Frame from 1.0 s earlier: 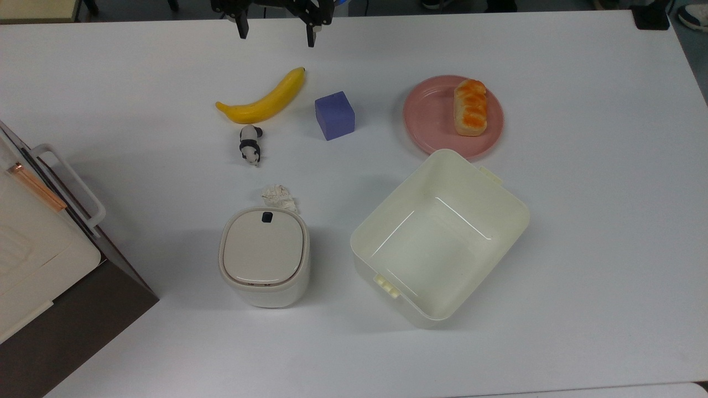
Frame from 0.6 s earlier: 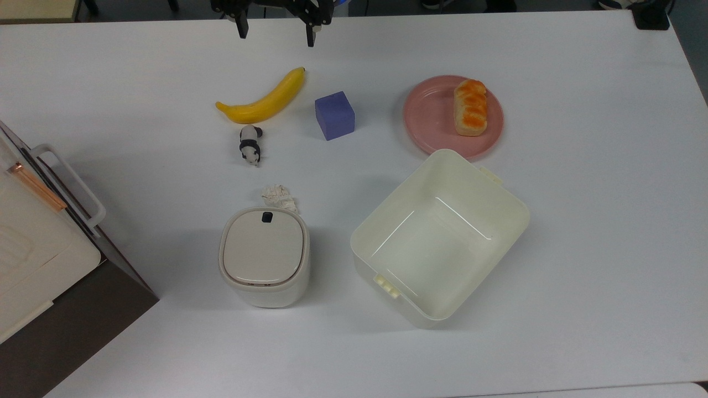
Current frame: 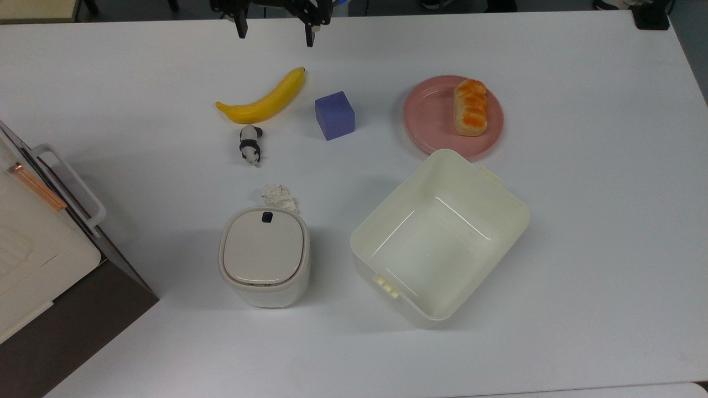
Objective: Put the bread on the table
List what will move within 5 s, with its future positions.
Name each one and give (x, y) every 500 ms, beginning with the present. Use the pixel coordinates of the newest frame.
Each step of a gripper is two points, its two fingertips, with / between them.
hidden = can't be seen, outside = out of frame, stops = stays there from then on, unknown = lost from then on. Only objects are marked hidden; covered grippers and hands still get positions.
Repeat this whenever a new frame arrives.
golden bread roll: (471, 107) (471, 107) (471, 107) (471, 107) (471, 107) (471, 107) (471, 107) (471, 107) (470, 108) (473, 104) (434, 93)
gripper: (248, 35)/(309, 44) (249, 36)/(311, 45) (345, 36)/(407, 33) (442, 5)/outside (469, 14)/outside (475, 48)/(523, 39) (466, 84)/(511, 79) (456, 99)/(495, 97) (457, 104)/(482, 103) (466, 99)/(482, 98) (425, 90)/(443, 90)

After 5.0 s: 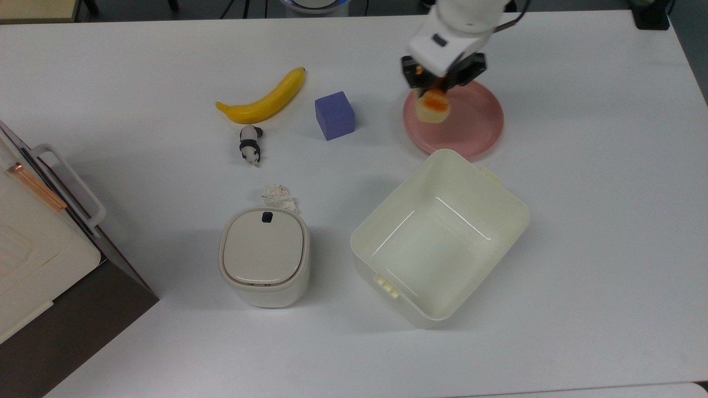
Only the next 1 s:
golden bread roll: (434, 93) (339, 113) (316, 160)
gripper: (425, 90)/(442, 90) (322, 112)/(345, 112) (291, 116)/(342, 117)

